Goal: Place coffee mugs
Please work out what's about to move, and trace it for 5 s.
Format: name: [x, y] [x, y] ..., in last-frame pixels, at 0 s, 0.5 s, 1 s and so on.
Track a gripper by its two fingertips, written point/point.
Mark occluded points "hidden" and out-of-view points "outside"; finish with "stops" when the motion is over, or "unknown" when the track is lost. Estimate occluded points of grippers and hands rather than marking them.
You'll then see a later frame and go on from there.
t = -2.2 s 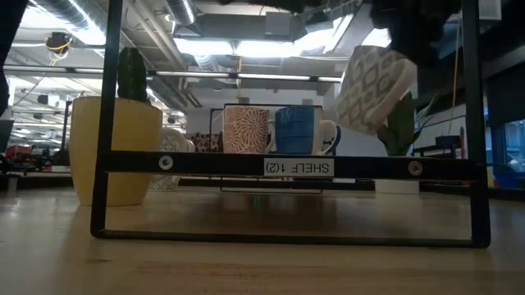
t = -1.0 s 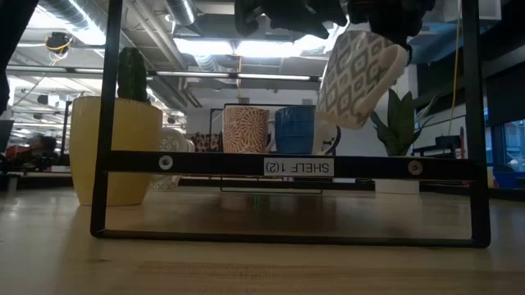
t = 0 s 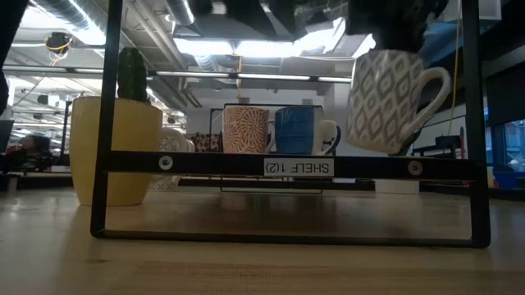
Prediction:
grey diamond-patterned mug: [389, 102] [377, 107] [409, 123] [409, 142] [408, 156] stops
robot's left gripper: [294, 32]/[276, 38] [263, 7]/[250, 7] [269, 5]/[256, 4] [270, 9]/[258, 8] [273, 7]/[261, 6] [283, 6]/[271, 5] outside [351, 6]/[344, 7] [388, 57]/[377, 58] [397, 120]/[386, 127] [398, 132]/[393, 136]
robot's right gripper: [378, 88]/[378, 88] [355, 86]/[355, 86] [390, 101]/[390, 101] [394, 122]/[394, 122] [391, 126]/[387, 129] [375, 62]/[368, 73] [437, 45]/[431, 53] [445, 15]/[443, 24] [448, 10]/[445, 19] stops

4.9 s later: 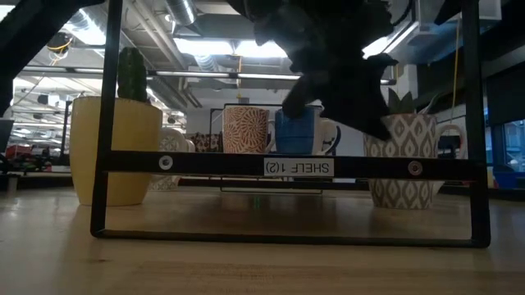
grey diamond-patterned mug: [406, 161] [403, 141] [335, 64] [306, 90] [303, 108] [308, 109] [310, 116] [310, 123] stops
robot's left gripper: [395, 128]/[389, 133] [403, 122]/[402, 123] [331, 41]/[330, 41] [311, 45]/[310, 44] [302, 66]/[302, 66] [304, 77]/[303, 76] [301, 89]/[300, 88] [307, 87]/[302, 83] [287, 62]/[280, 57] [187, 18]/[181, 8] [130, 55]/[113, 43]

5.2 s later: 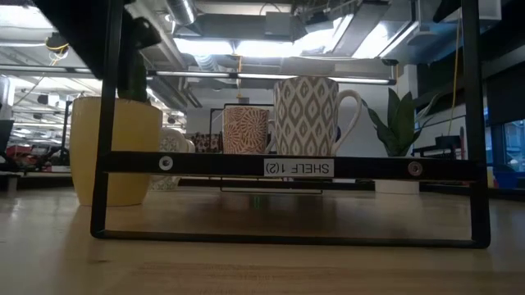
yellow mug: [116, 151] [116, 151] [121, 120] [206, 55] [283, 29] [329, 50] [336, 69] [336, 72] [342, 71] [351, 75] [357, 80]
robot's left gripper: [119, 82]/[100, 73] [97, 122]/[82, 118] [100, 86]/[99, 86] outside outside [300, 0]/outside [300, 15]/[299, 15] [303, 18]/[299, 14] [310, 10]/[305, 6] [320, 15]/[305, 3] [319, 1]/outside

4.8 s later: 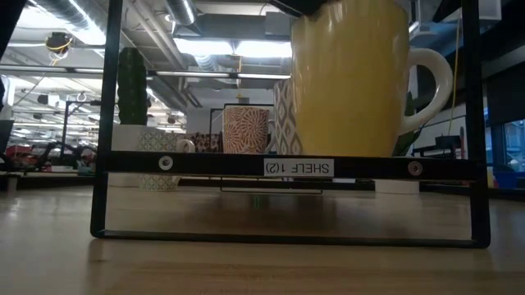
red and white lattice mug: hidden hidden hidden hidden hidden hidden hidden hidden hidden [91, 23] [176, 62]
robot's left gripper: [320, 11]/outside outside outside outside outside outside outside outside outside [100, 20]/[100, 19] [181, 57]/[181, 57]

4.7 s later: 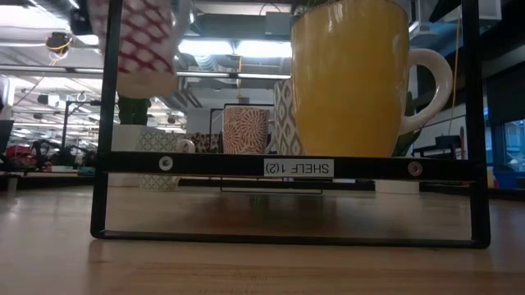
grey diamond-patterned mug: [310, 123] [310, 123] [312, 123] [315, 123] [317, 123] [318, 123] [322, 123] [324, 123] [326, 123] stops
red and white lattice mug: [138, 37] [201, 79] [218, 94] [224, 103] [229, 111] [232, 116] [239, 115] [240, 120] [244, 119] stops
robot's left gripper: [128, 39]/[129, 38] [193, 74]/[194, 73] [204, 93]/[205, 93] [206, 105]/[207, 105] [207, 109]/[208, 108] [209, 107]/[213, 105] [215, 104]/[219, 102] [218, 103]/[229, 96] [227, 97]/[238, 88] [228, 89]/[238, 79] [169, 83]/[173, 79]

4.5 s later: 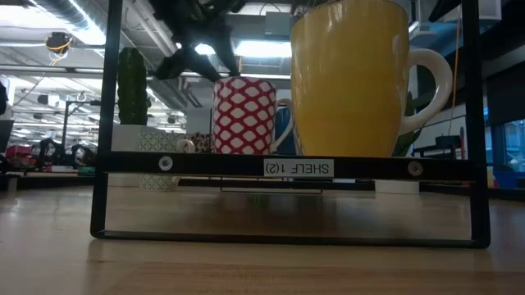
pale green patterned mug: [162, 159] [162, 159] [162, 159] [162, 159] [163, 159] [163, 159] [158, 132] [153, 105] [136, 48] [167, 53] [189, 74]
robot's left gripper: [228, 89]/[238, 79] [169, 83]/[173, 79] [165, 102]/[163, 100] [145, 139]/[142, 139] [151, 123]/[148, 121] [158, 134]/[154, 135] [148, 156]/[148, 156] [150, 97]/[149, 96] [124, 22]/[123, 21] [144, 16]/[143, 15] [166, 38]/[165, 36]

